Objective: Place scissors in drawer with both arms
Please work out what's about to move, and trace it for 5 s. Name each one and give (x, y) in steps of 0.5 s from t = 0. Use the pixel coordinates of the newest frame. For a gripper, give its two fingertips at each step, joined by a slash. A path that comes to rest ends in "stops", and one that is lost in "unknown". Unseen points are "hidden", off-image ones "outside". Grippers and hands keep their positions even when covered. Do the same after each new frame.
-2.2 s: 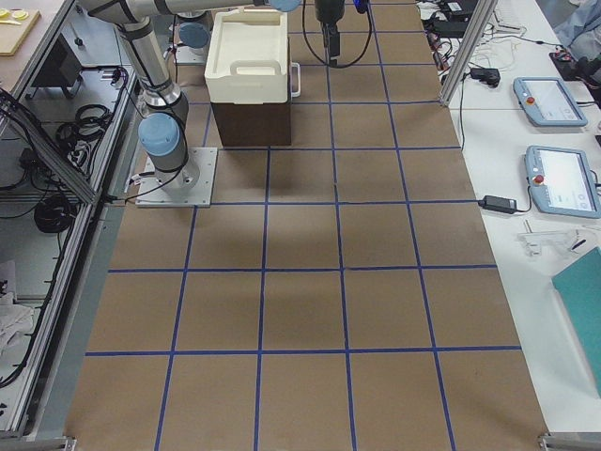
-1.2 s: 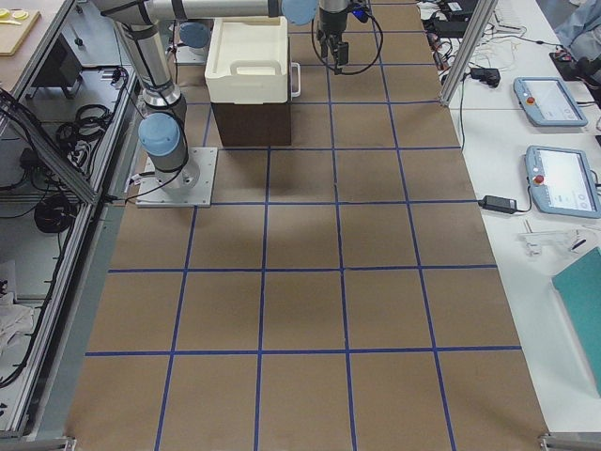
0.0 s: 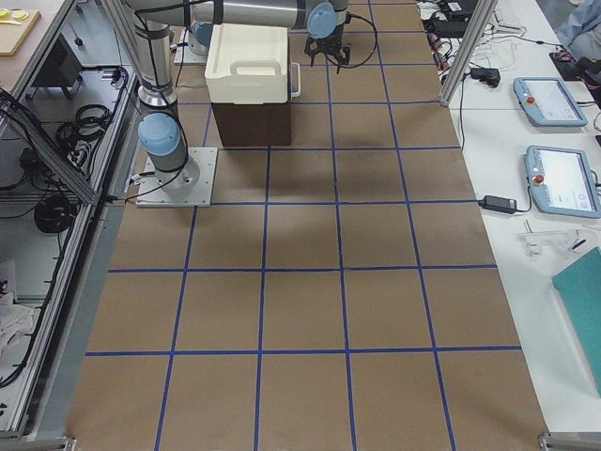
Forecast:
robot's left gripper: outside outside (344, 2)/(327, 3) (345, 12)/(327, 11) (343, 15)/(326, 14) (343, 16)/(326, 15) (341, 17)/(326, 16) (337, 18)/(330, 17) (338, 15)/(332, 15) (345, 7)/(339, 7) (350, 5)/(344, 6)
robot's right gripper: (313, 66)/(336, 73) (310, 70)/(334, 74) (303, 69)/(326, 74) (307, 68)/(330, 72) (301, 72)/(324, 77) (300, 76)/(323, 81) (299, 78)/(321, 83) (297, 77)/(319, 82) (296, 78)/(318, 84) (296, 81)/(318, 87) (299, 83)/(320, 89)

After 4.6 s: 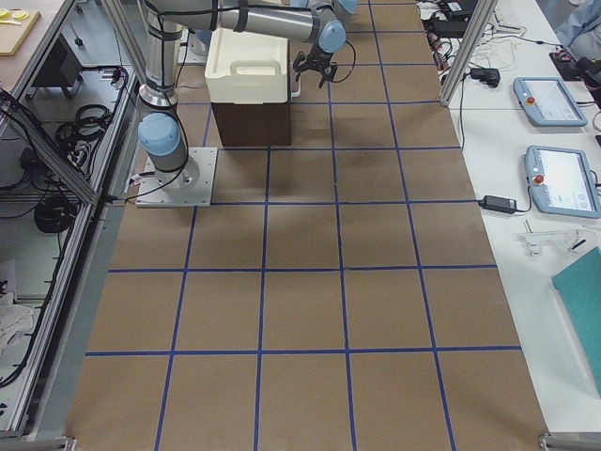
wooden drawer with white handle: (268, 84) (271, 83) (275, 82) (278, 82) (280, 83) (283, 84) (291, 83) (298, 82) (305, 84) (308, 84) (311, 84)
robot's right gripper: (296, 81)/(318, 87) (299, 83)/(320, 89) (305, 82)/(326, 86) (310, 82)/(332, 85) (310, 84)/(332, 87) (312, 84)/(334, 86) (318, 85)/(340, 86) (328, 83)/(350, 82) (336, 85)/(358, 84) (342, 85)/(364, 83) (343, 85)/(365, 84)

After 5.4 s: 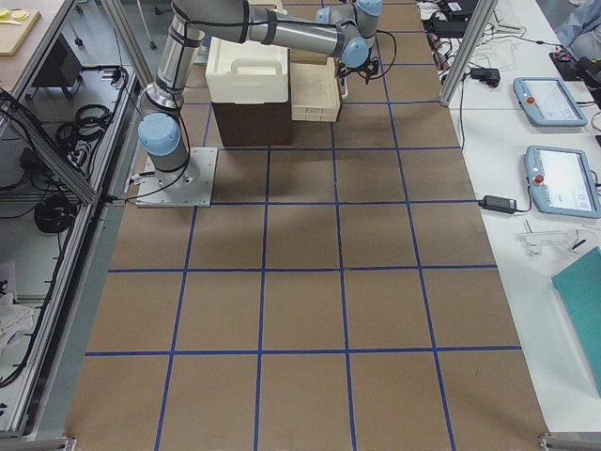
orange-handled scissors: hidden hidden hidden hidden hidden hidden (317, 40) (316, 47) (313, 58) (311, 68) (311, 72)
robot's left gripper: (350, 10)/(344, 10) (351, 10)/(345, 10) (356, 11)/(349, 12) (356, 12)/(349, 13) (354, 19)/(347, 20) (344, 28)/(337, 29) (332, 43)/(324, 44) (322, 56)/(314, 56) (314, 62)/(306, 63) (314, 68)/(306, 68) (317, 68)/(303, 68)
robot's right gripper: (342, 84)/(365, 82) (340, 75)/(363, 74) (335, 60)/(360, 62) (333, 56)/(358, 63) (321, 43)/(343, 56) (316, 37)/(332, 53) (316, 35)/(326, 53) (317, 35)/(326, 53) (318, 37)/(327, 56) (321, 42)/(328, 61) (320, 46)/(325, 64)

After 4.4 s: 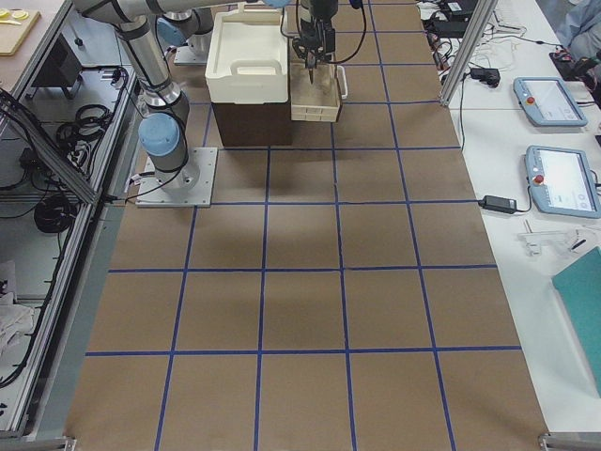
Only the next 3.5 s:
orange-handled scissors: (311, 67) (311, 72) (312, 77) stops
robot's left gripper: (314, 67)/(306, 67) (315, 69)/(304, 69) (325, 54)/(305, 58) (342, 17)/(326, 27) outside/(339, 3) outside outside outside

